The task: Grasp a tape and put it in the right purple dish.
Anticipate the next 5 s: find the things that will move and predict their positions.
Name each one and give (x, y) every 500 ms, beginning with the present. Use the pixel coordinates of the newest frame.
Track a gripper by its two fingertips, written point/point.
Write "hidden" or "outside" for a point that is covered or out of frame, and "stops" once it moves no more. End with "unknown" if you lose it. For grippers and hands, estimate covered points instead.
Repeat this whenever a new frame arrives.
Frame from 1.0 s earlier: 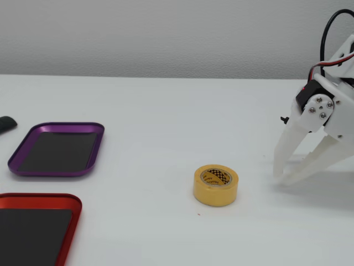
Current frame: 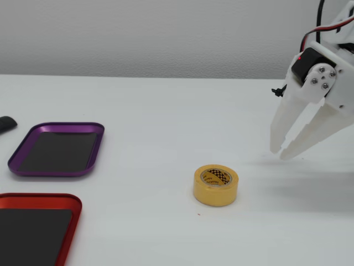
yellow tape roll: (216, 185) (217, 185) (219, 185) (220, 186) (227, 181) (168, 95) (122, 72) (83, 85) (71, 110) (63, 141) (63, 141)
white robot gripper: (274, 153)/(282, 158) (259, 165)/(272, 169) (243, 178)/(261, 180) (228, 190)/(251, 190) (233, 187)/(250, 188) (175, 101)/(181, 116) (126, 80)/(130, 97) (88, 93)/(94, 107) (84, 107)/(98, 121) (95, 114)/(127, 129) (144, 34)/(185, 64)

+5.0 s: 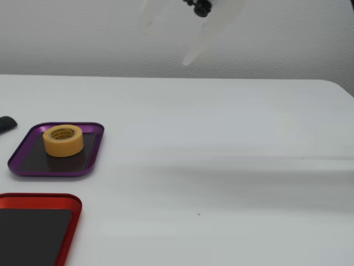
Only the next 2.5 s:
white robot gripper: (144, 34)/(185, 64) (229, 73)/(273, 100) (243, 139)/(282, 163) (270, 169)/(284, 178) (276, 174)/(284, 179) (277, 174)/(284, 179)

